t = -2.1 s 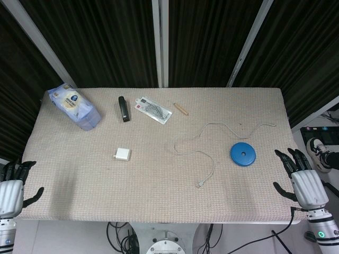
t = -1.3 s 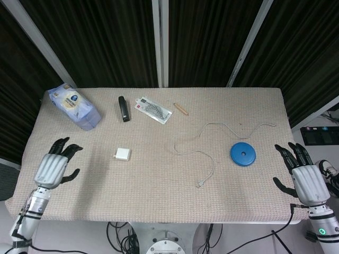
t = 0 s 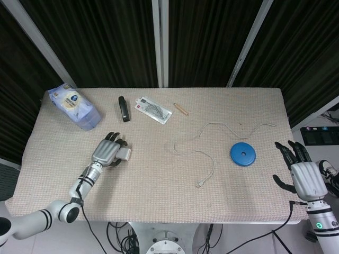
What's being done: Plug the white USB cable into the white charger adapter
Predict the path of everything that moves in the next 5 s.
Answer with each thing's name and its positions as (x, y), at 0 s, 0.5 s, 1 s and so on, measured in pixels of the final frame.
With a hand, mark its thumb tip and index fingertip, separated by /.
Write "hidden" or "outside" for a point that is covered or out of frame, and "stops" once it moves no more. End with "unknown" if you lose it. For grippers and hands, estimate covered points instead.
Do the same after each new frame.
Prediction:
white charger adapter: (123, 153) (124, 153) (122, 151) (116, 152) (114, 153) stops
left robot hand: (121, 159)/(127, 144) (122, 159)/(127, 145) (120, 158)/(125, 145) (115, 159)/(118, 145) stops
right robot hand: (273, 175)/(275, 142) (273, 176)/(275, 143) (245, 180)/(235, 157) (214, 183)/(203, 173) (204, 184)/(195, 178) (202, 185)/(194, 179) (200, 185)/(191, 179) (200, 185)/(191, 179) (200, 185)/(191, 179) (200, 185)/(192, 179) (200, 183)/(194, 177)

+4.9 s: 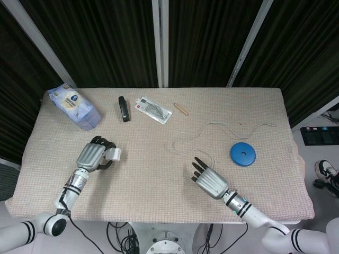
white charger adapter: (112, 154) (118, 150) (130, 146) (138, 143) (141, 139) (139, 135) (142, 135) (145, 134) stops
left robot hand: (112, 161)/(115, 147) (117, 157)/(120, 143) (129, 153)/(132, 139) (137, 151)/(140, 136) (141, 147)/(143, 132) (139, 143)/(142, 128) (141, 143)/(144, 128) (144, 142)/(147, 126) stops
right robot hand: (199, 184)/(192, 179) (204, 176)/(200, 171) (200, 155)/(198, 150) (179, 147)/(177, 142) (168, 142)/(166, 137) (163, 140)/(162, 134) (160, 138)/(159, 132) (157, 137)/(156, 132) stops

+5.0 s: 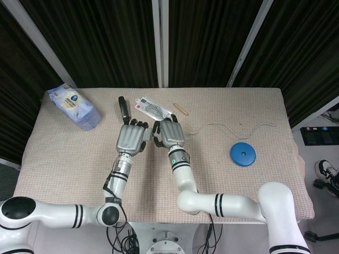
white charger adapter: (146, 134) (146, 134) (145, 134) (144, 135) (142, 138) (141, 141) (144, 142) (145, 141) (146, 141) (146, 141) (143, 143)
left robot hand: (145, 142)/(147, 126) (146, 141)/(148, 126) (147, 142)/(149, 126) (146, 143)/(149, 127) (145, 145)/(148, 129) (144, 149)/(147, 133) (147, 149)/(150, 134) (148, 149)/(151, 133) (149, 149)/(151, 133) (149, 149)/(151, 133) (146, 150)/(149, 135)
right robot hand: (155, 137)/(154, 132) (154, 137)/(153, 132) (153, 138)/(152, 133) (152, 141)/(151, 132) (156, 144)/(155, 125) (161, 143)/(160, 126) (158, 144)/(157, 137) (157, 143)/(156, 138) (156, 143)/(155, 139) (155, 144)/(154, 139) (158, 148)/(157, 122)

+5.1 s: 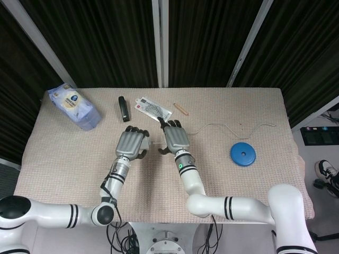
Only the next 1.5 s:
white charger adapter: (142, 143) (146, 152) stops
left robot hand: (146, 150)/(148, 135) (134, 154)/(138, 136) (98, 143)/(97, 119) (46, 173)/(40, 148)
right robot hand: (159, 149)/(158, 118) (184, 141)/(186, 107) (228, 140)/(231, 109) (280, 171)/(286, 145)

